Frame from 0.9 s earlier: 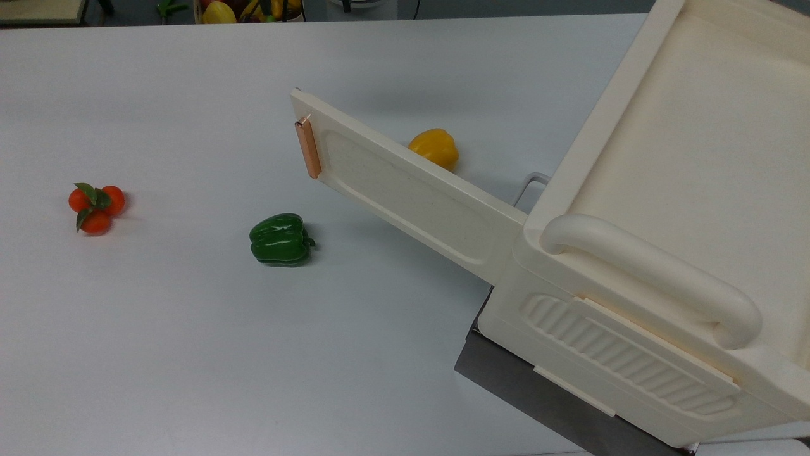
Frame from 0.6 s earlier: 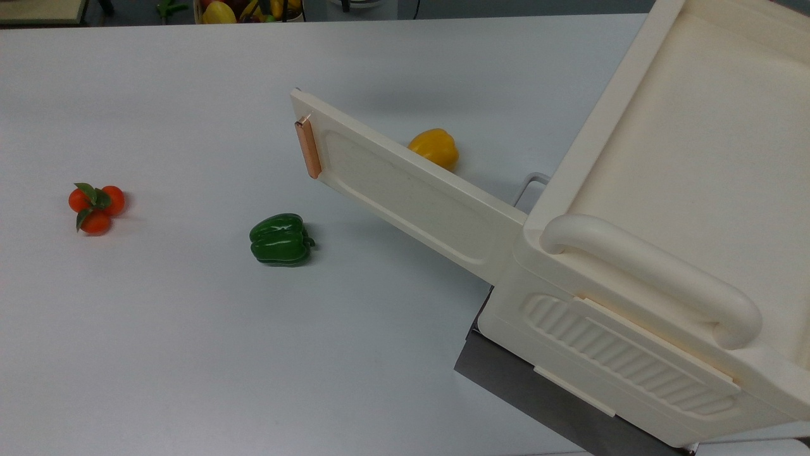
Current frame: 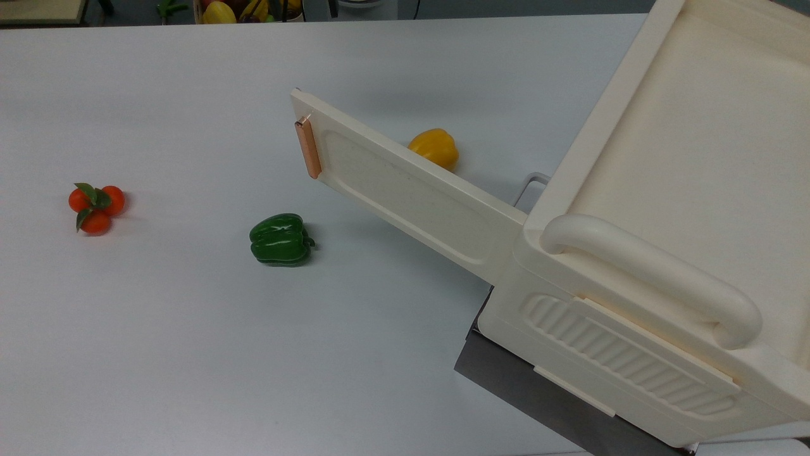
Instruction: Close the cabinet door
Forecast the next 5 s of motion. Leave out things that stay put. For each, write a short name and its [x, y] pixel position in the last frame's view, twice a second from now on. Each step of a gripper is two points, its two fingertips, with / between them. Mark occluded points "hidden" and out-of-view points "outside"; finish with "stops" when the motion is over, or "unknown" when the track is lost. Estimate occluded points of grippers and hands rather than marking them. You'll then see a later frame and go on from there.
cream cabinet door with copper handle: [408, 190] [408, 190] [408, 190] [408, 190] [408, 190] [420, 181] [442, 167] [478, 154] [508, 149] [541, 152] [570, 159]
gripper: [275, 19]/[333, 16] [308, 23]/[309, 23] [305, 62]/[305, 61] [267, 104]/[268, 104] [254, 178]/[255, 178] [314, 192]/[314, 192] [360, 169]/[360, 169] [429, 146]/[430, 146] [490, 132]/[491, 132] [536, 119]/[537, 119] [589, 115]/[590, 115]

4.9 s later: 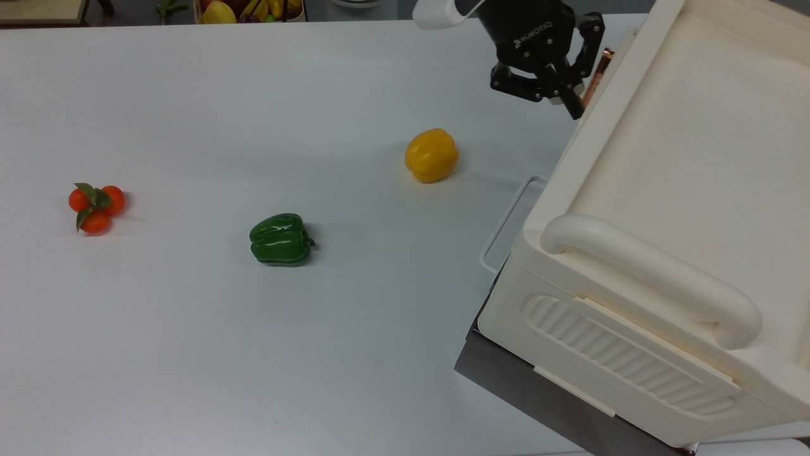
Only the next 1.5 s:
gripper: [581, 113]/[582, 113] [594, 118]/[594, 118] [530, 102]/[538, 99] [390, 55]/[450, 42]

